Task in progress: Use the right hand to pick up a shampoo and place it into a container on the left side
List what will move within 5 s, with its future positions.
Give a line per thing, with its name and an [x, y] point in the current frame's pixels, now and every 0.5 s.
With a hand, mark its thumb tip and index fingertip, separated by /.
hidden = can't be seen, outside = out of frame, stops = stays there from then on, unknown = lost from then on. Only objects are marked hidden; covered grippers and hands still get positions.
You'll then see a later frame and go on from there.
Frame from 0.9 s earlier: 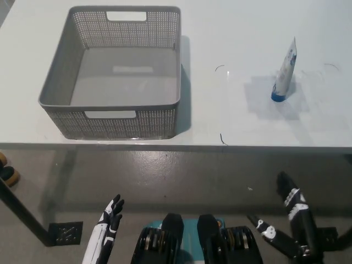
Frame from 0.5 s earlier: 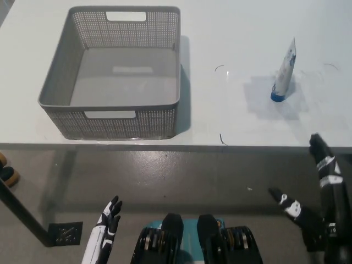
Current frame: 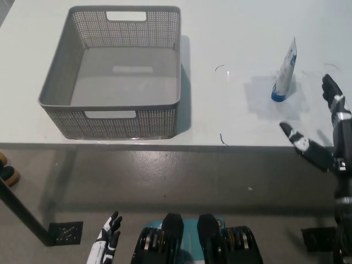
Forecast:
white shampoo tube with blue cap: [285, 73] [285, 73] [285, 73] [285, 73] [285, 73] [294, 80] [301, 82] [284, 55] [242, 26] [174, 30] [148, 42]
left robot hand: [119, 232]/[117, 212] [120, 232]/[118, 212] [120, 232]/[118, 212] [120, 231]/[119, 211] [120, 230]/[118, 210] [120, 230]/[118, 210] [120, 229]/[117, 209] [119, 226]/[117, 206] [119, 224]/[117, 204] stops
right robot hand: [281, 124]/[327, 75] [273, 85]/[310, 51] [268, 74]/[301, 48] [262, 71]/[298, 51] [265, 66]/[290, 50] [277, 65]/[284, 51] [286, 61]/[285, 47] [270, 34]/[269, 20] [227, 6]/[227, 1] [156, 5]/[153, 0] [131, 14]/[128, 4]

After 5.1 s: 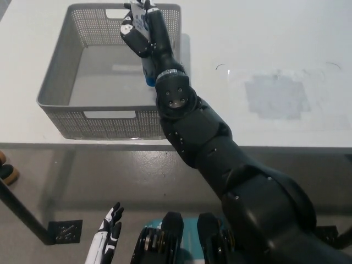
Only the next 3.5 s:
white shampoo tube with blue cap: [146, 44] [124, 83] [85, 99] stops
right robot hand: [129, 16]/[125, 4] [120, 25]/[141, 1] [115, 34]/[153, 1] [166, 0]/[215, 0] [235, 76]/[285, 36] [254, 171]/[295, 125] [252, 221]/[286, 182] [249, 226]/[280, 189]

